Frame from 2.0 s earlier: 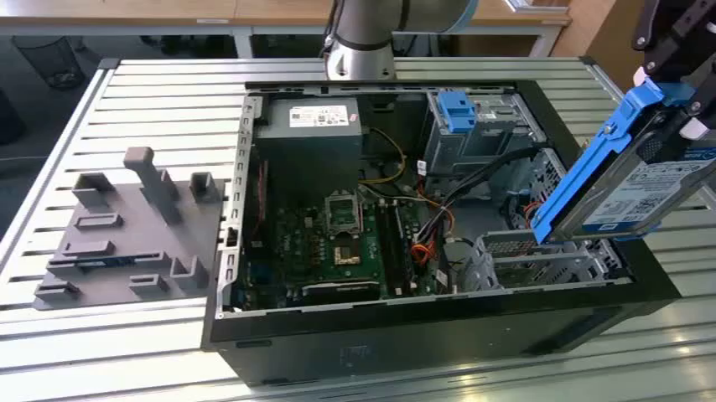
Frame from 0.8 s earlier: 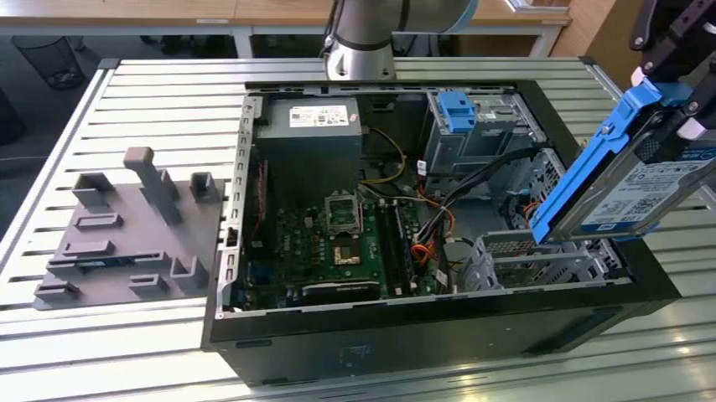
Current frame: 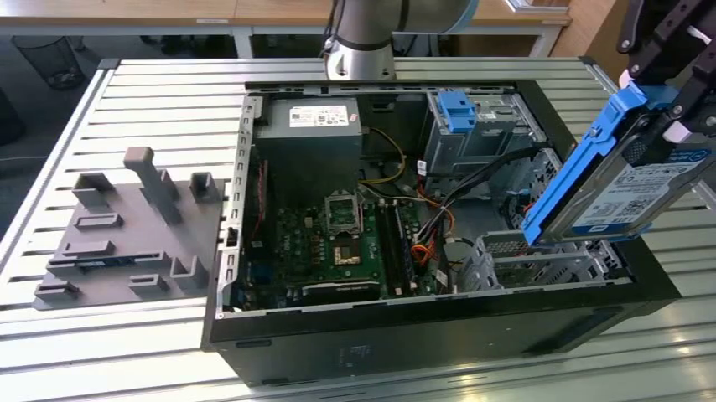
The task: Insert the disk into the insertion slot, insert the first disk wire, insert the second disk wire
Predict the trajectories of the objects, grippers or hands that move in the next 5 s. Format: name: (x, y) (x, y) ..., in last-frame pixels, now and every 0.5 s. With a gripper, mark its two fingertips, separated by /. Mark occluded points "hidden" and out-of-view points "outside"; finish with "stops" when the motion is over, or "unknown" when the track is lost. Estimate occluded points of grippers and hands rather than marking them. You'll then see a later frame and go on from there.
hard disk in blue caddy: (624, 173) (618, 178) (612, 182) (605, 186) (599, 188) (593, 189) (587, 189) (583, 190) (579, 191) (576, 191) (572, 191)
gripper: (614, 129)/(637, 156) (609, 135)/(631, 162) (601, 143)/(622, 170) (595, 149)/(615, 176) (589, 151)/(608, 177) (583, 152)/(600, 178) (576, 155)/(593, 180) (570, 157)/(587, 182) (566, 159)/(582, 183) (562, 159)/(578, 183) (558, 159)/(573, 183)

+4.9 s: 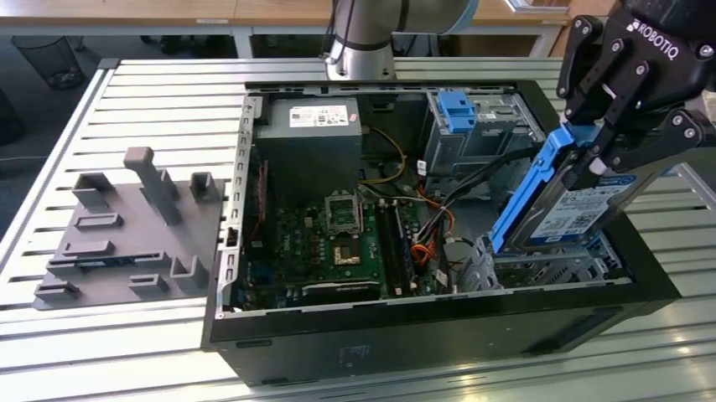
hard disk in blue caddy: (573, 191) (570, 192) (568, 192) (566, 193) (565, 194) (564, 195) (563, 197) (562, 199) stops
gripper: (559, 159)/(574, 183) (556, 160)/(571, 183) (554, 160)/(569, 184) (552, 161)/(566, 184) (550, 163)/(565, 186) (549, 165)/(563, 189) (546, 169)/(560, 192) (545, 171)/(558, 194) (544, 173)/(557, 196) stops

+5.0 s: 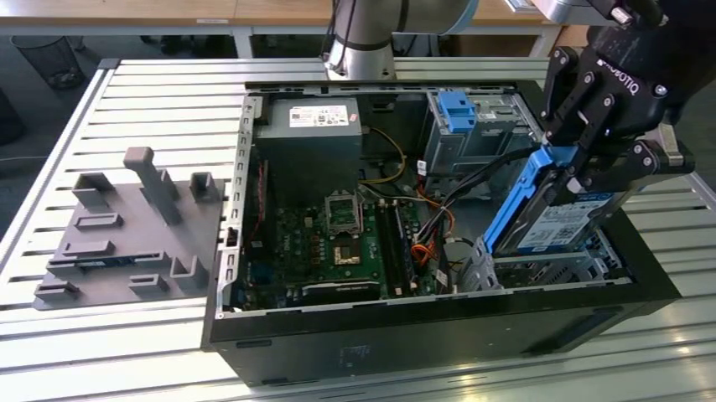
hard disk in blue caddy: (559, 202) (559, 203) (559, 204) (558, 204) (557, 205) (557, 206) (556, 207) (556, 208) (555, 209) (546, 221) (536, 234)
gripper: (542, 176)/(555, 199) (541, 177)/(554, 200) (540, 178)/(553, 202) (539, 180)/(552, 203) (538, 181)/(551, 204) (538, 183)/(550, 206) (537, 184)/(549, 207) (536, 185)/(549, 208) (536, 186)/(548, 209) stops

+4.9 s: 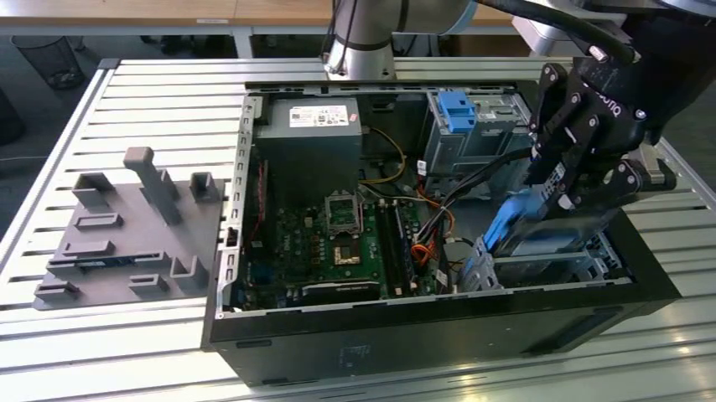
hard disk in blue caddy: (537, 232) (530, 243) (522, 254) (518, 260) stops
gripper: (534, 187)/(547, 212) (530, 185)/(548, 219) (528, 195)/(541, 221) (528, 209)/(533, 219) (527, 218)/(528, 219) (526, 221)/(526, 221) stops

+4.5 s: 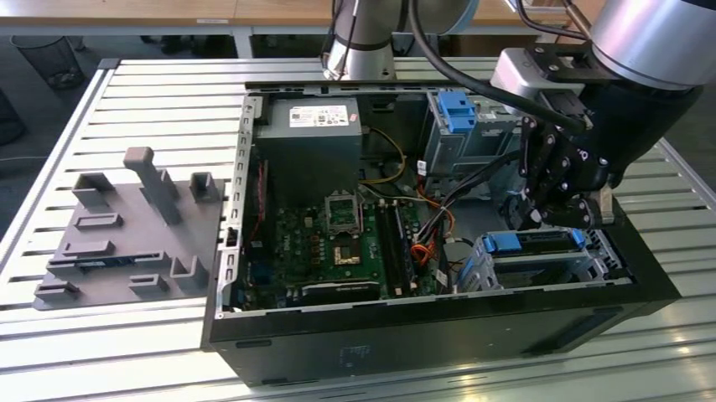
gripper: (524, 225)/(524, 225) (526, 225)/(526, 225) (533, 224)/(533, 225) (537, 224)/(537, 225) (539, 224)/(539, 225) (540, 222)/(540, 223) (539, 218)/(540, 219) (540, 216)/(540, 216) (542, 213)/(542, 214) (547, 212)/(547, 212) (549, 209)/(550, 210)

